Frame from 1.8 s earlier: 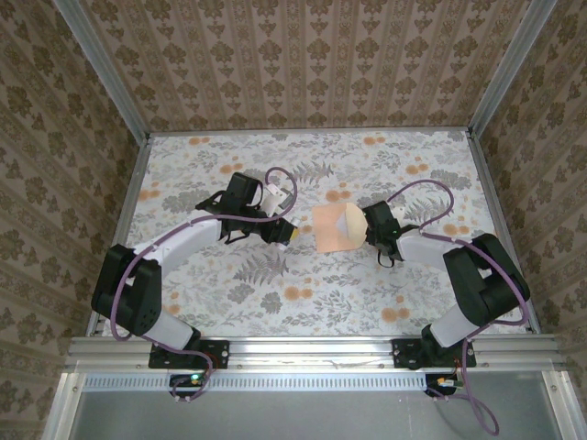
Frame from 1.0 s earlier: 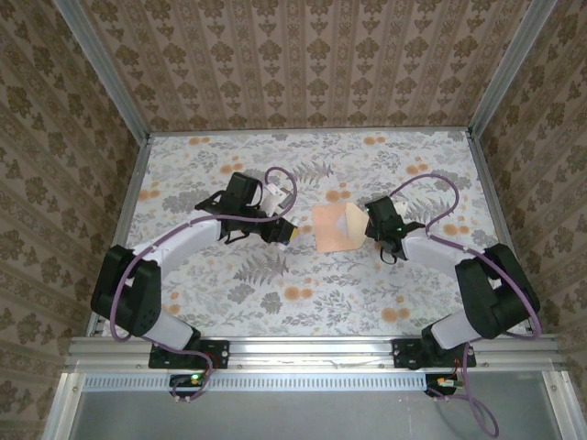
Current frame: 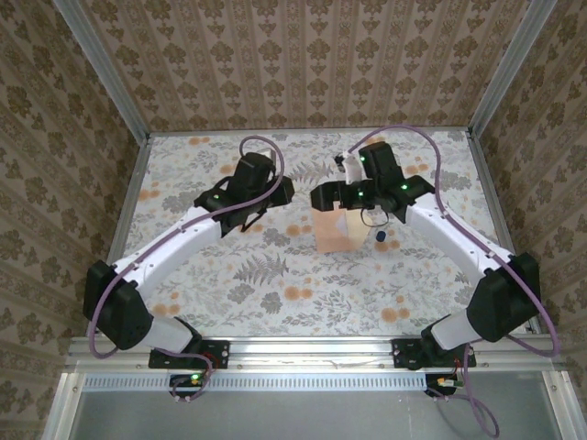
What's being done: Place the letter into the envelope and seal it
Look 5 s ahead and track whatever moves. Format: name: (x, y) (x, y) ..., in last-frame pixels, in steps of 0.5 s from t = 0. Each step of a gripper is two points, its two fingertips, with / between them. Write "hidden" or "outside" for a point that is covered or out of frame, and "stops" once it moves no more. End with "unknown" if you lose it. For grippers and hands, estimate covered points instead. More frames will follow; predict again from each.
glue stick: hidden hidden hidden hidden hidden (296, 189) (294, 179) (292, 169) (289, 162) (284, 168) (283, 173)
robot's left gripper: (282, 188)/(288, 186) (285, 191)/(291, 188) (289, 193)/(294, 190) (291, 192)/(296, 189) (293, 190)/(297, 187) (291, 190)/(295, 186) (286, 173)/(290, 171) (293, 151)/(295, 151) (286, 154)/(288, 155) (279, 168)/(284, 166) (279, 171)/(283, 169)
robot's right gripper: (312, 199)/(334, 197) (298, 211)/(314, 208) (294, 210)/(306, 208) (294, 208)/(303, 207) (294, 207)/(302, 205) (295, 206)/(300, 205) (291, 191)/(293, 192) (292, 173)/(292, 174) (296, 167)/(306, 167) (279, 201)/(299, 193) (282, 201)/(301, 194)

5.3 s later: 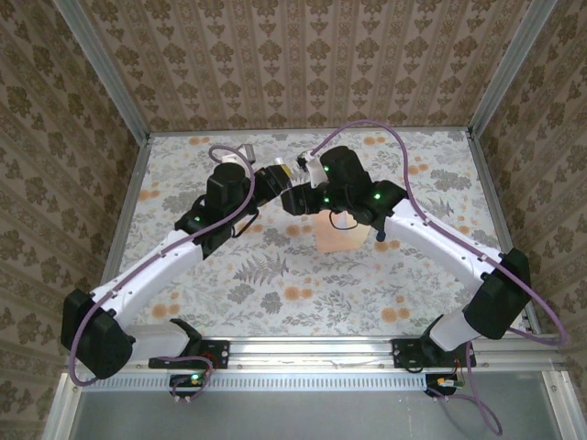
glue stick: (284, 175) (289, 173) (298, 171) (301, 163) (290, 161) (279, 159) (285, 164) (292, 169) (294, 170) (298, 164) (298, 161)
robot's left gripper: (281, 174)/(285, 171) (286, 172)/(289, 170) (294, 167)/(297, 165) (300, 157)/(302, 157) (305, 155)/(306, 156) (276, 156)/(281, 155) (286, 165)/(290, 163) (290, 168)/(294, 166) (291, 167)/(295, 165) (295, 161)/(298, 160) (307, 150)/(308, 152)
robot's right gripper: (283, 199)/(298, 193) (286, 196)/(293, 193) (297, 191)/(301, 190) (302, 184)/(302, 184) (306, 179)/(306, 178) (305, 185)/(322, 178) (289, 196)/(306, 190) (289, 192)/(300, 188) (291, 189)/(297, 187) (296, 184)/(300, 183) (302, 178)/(302, 177)

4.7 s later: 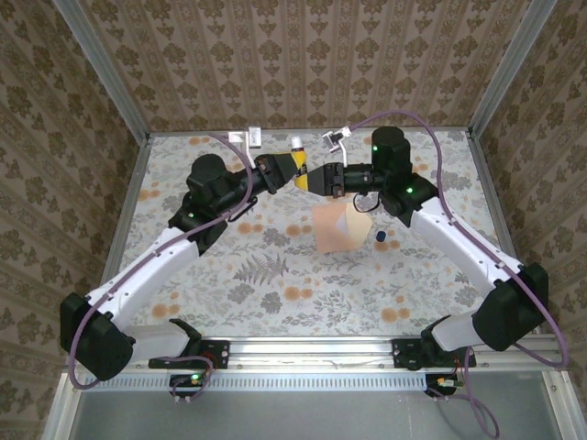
glue stick: (300, 161) (296, 161) (293, 161) (290, 161) (293, 165) (299, 166) (302, 161) (305, 156) (308, 151) (314, 150) (318, 151)
robot's left gripper: (299, 156)/(302, 156) (311, 150)/(311, 152) (309, 154)/(310, 156) (288, 158)/(292, 158) (291, 162)/(295, 161) (296, 163)/(300, 161) (299, 160)/(303, 159) (304, 155)/(307, 155) (308, 146)/(310, 147) (316, 145)/(316, 148) (320, 147)/(319, 150)
robot's right gripper: (297, 180)/(299, 180) (305, 179)/(304, 177) (309, 176)/(311, 170) (297, 189)/(314, 181) (292, 193)/(307, 186) (295, 190)/(303, 187) (300, 188)/(305, 185) (304, 184)/(307, 183) (306, 177)/(307, 176) (313, 178)/(312, 177) (316, 182)/(315, 180)

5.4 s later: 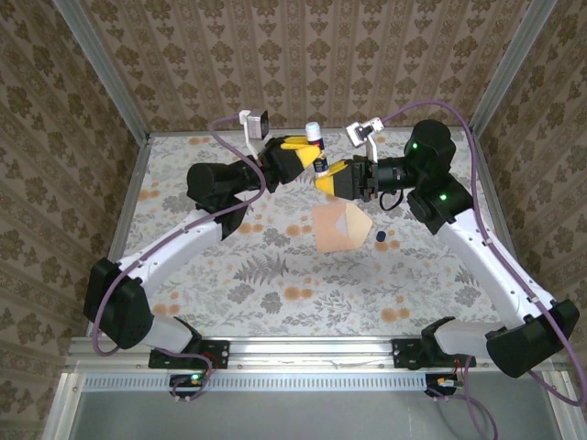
glue stick: (318, 152) (317, 163) (304, 159) (307, 162) (312, 159) (322, 156) (330, 153) (321, 154) (297, 149) (294, 153) (301, 153)
robot's left gripper: (320, 147)/(319, 150) (321, 158)/(321, 160) (303, 156)/(306, 156) (305, 159)/(308, 158) (310, 155)/(313, 155) (326, 146)/(326, 148) (334, 151)/(332, 153) (322, 155)/(322, 157) (291, 145)/(293, 145) (292, 149)/(294, 148) (297, 151)/(299, 149)
robot's right gripper: (318, 182)/(316, 180) (323, 176)/(331, 165) (299, 189)/(318, 176) (302, 186)/(316, 176) (308, 178)/(314, 175) (321, 172)/(321, 170) (326, 179)/(325, 176) (338, 172)/(341, 159) (347, 158)/(358, 163) (331, 160)/(341, 172) (314, 159)/(322, 171)

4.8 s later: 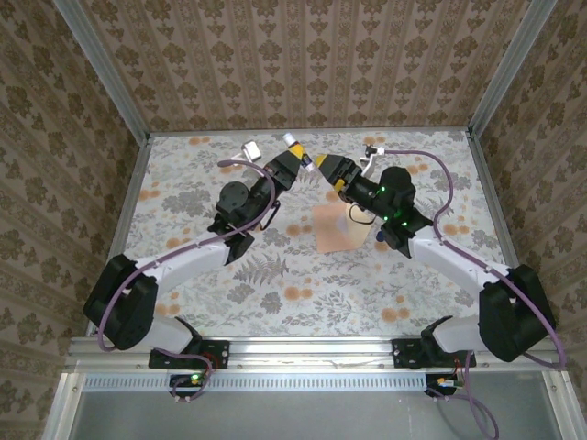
glue stick: (300, 153) (302, 152) (303, 151) (303, 151) (303, 151) (309, 152) (330, 155) (355, 163) (355, 184) (353, 196) (350, 204)
robot's left gripper: (297, 150)/(298, 149) (299, 151)/(300, 149) (301, 152)/(303, 151) (302, 153)/(303, 151) (301, 152)/(302, 150) (299, 155)/(302, 150) (274, 152)/(281, 146) (269, 153)/(270, 153) (299, 188)/(300, 188) (309, 198)/(309, 199) (311, 204)/(311, 204)
robot's right gripper: (317, 160)/(326, 172) (311, 158)/(317, 170) (311, 156)/(315, 163) (308, 157)/(311, 163) (308, 158)/(309, 161) (311, 159)/(313, 162) (333, 157)/(336, 159) (358, 164)/(364, 167) (357, 189)/(364, 190) (355, 198)/(362, 199) (352, 203)/(359, 205)

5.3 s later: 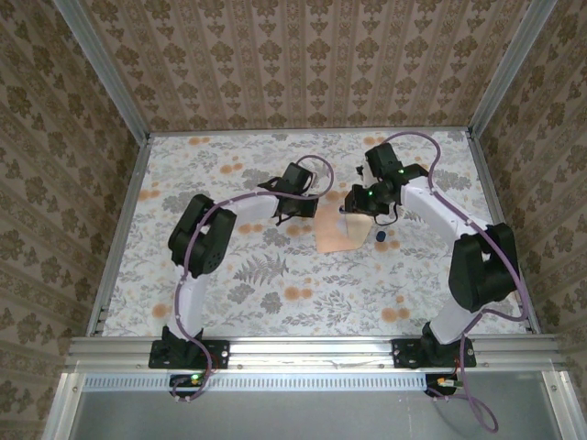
glue stick: (348, 209) (343, 218) (342, 224) (342, 226) (341, 222) (341, 223) (341, 229) (338, 222) (341, 222) (341, 224) (338, 218)
robot's right gripper: (348, 208)/(355, 210) (344, 218)/(351, 218) (344, 229)/(351, 229) (342, 224)/(349, 225) (341, 219)/(348, 220) (341, 222)/(348, 222) (343, 230)/(350, 230) (339, 221)/(346, 221) (342, 221)/(349, 221) (343, 225)/(350, 226) (338, 218)/(345, 218)

